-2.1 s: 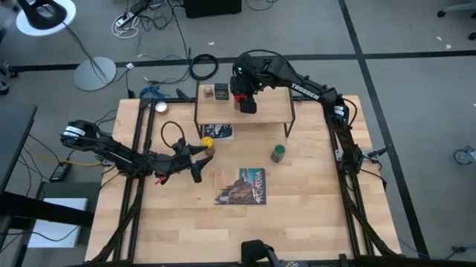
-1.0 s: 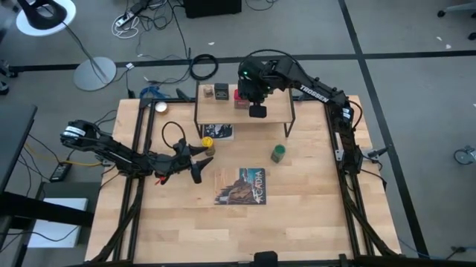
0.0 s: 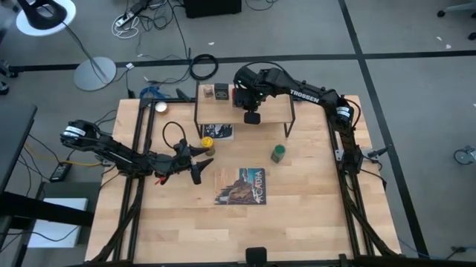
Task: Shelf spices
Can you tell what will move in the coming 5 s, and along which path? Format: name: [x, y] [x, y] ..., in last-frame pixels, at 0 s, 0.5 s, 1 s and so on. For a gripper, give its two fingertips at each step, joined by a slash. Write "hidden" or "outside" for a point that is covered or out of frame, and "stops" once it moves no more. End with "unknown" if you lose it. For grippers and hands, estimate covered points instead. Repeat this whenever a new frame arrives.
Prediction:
robot's left gripper: [209, 149]/[214, 159] [209, 149]/[214, 159] [209, 149]/[214, 159] [209, 150]/[214, 159] [209, 150]/[214, 159] [209, 150]/[213, 159] [209, 150]/[213, 159] [209, 150]/[213, 159] [222, 135]/[229, 147] [201, 125]/[209, 141] [205, 137]/[211, 153]
robot's right gripper: [244, 109]/[244, 109] [238, 105]/[238, 105] [235, 101]/[235, 101] [234, 98]/[234, 98] [233, 95]/[233, 95] [228, 107]/[228, 107] [242, 102]/[242, 102] [268, 93]/[268, 93] [283, 108]/[283, 108] [283, 118]/[284, 109] [280, 127]/[282, 112]

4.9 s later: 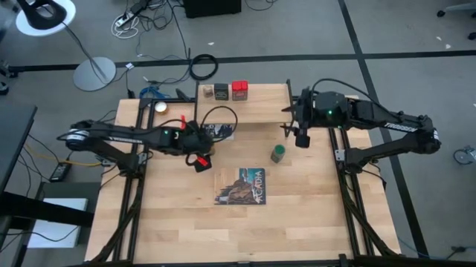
yellow-lidded spice jar: [208, 146] [208, 146] [209, 146] [211, 146] [212, 146] [216, 143] [239, 109] [248, 103] [256, 97] [259, 95] [259, 95]
robot's left gripper: [206, 137]/[211, 154] [205, 136]/[212, 151] [206, 134]/[214, 147] [207, 139]/[215, 152] [210, 142]/[215, 149] [216, 139]/[221, 146] [238, 101]/[243, 111] [259, 89]/[264, 98] [260, 89]/[265, 98] [259, 89]/[264, 97] [257, 92]/[262, 101]
robot's right gripper: [281, 126]/[282, 111] [281, 128]/[282, 114] [281, 128]/[282, 114] [281, 128]/[283, 115] [281, 127]/[283, 115] [281, 127]/[283, 116] [280, 126]/[281, 114] [288, 118]/[291, 106] stops

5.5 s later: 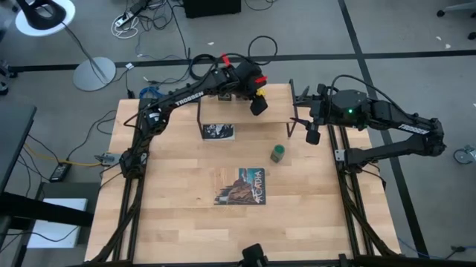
robot's left gripper: [260, 91]/[265, 101] [263, 86]/[269, 96] [263, 89]/[268, 99] [265, 82]/[271, 95] [262, 95]/[265, 103] [261, 101]/[261, 102] [266, 91]/[266, 92] [265, 93]/[265, 93] [266, 90]/[266, 90] [266, 89]/[266, 89] [264, 94]/[265, 96]

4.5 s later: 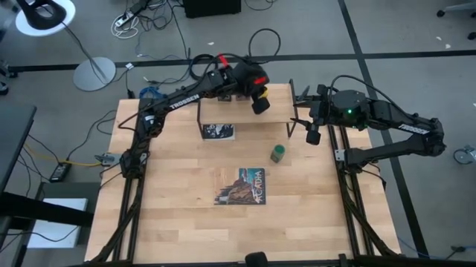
robot's left gripper: [266, 89]/[266, 89] [264, 94]/[265, 96] [258, 106]/[258, 107] [257, 102]/[257, 103] [256, 96]/[257, 97] [256, 94]/[257, 95] [260, 98]/[260, 99] [258, 97]/[259, 99] [253, 71]/[253, 72] [215, 49]/[216, 51] [197, 80]/[197, 81]
robot's right gripper: [291, 118]/[294, 106] [291, 118]/[294, 106] [291, 118]/[294, 106] [291, 117]/[294, 105] [291, 118]/[294, 105] [291, 118]/[294, 105] [291, 117]/[294, 105] [291, 117]/[293, 105] [290, 120]/[292, 108] [290, 121]/[292, 109] [290, 134]/[290, 122]

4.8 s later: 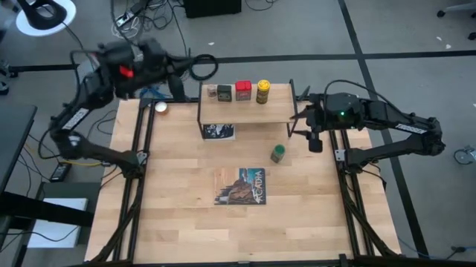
robot's left gripper: [195, 55]/[196, 56] [197, 109]/[198, 110] [197, 124]/[197, 125] [197, 139]/[197, 140] stops
robot's right gripper: [290, 130]/[291, 118] [288, 134]/[288, 124] [275, 135]/[275, 126] [273, 139]/[276, 125] [267, 142]/[274, 129] [276, 144]/[283, 132] [281, 153]/[287, 141] [275, 154]/[282, 143] [275, 155]/[283, 144] [273, 160]/[280, 149] [275, 158]/[279, 151]

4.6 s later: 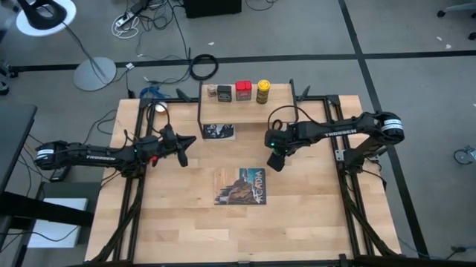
green-lidded spice jar: [277, 154] hidden hidden hidden hidden hidden hidden hidden [276, 95] stops
robot's right gripper: [274, 159]/[280, 149] [275, 158]/[280, 151] [270, 140]/[274, 132] [275, 105]/[282, 99] [278, 95]/[286, 90] [274, 97]/[281, 92] [272, 96]/[281, 90] [270, 97]/[280, 90] [271, 91]/[281, 84] stops

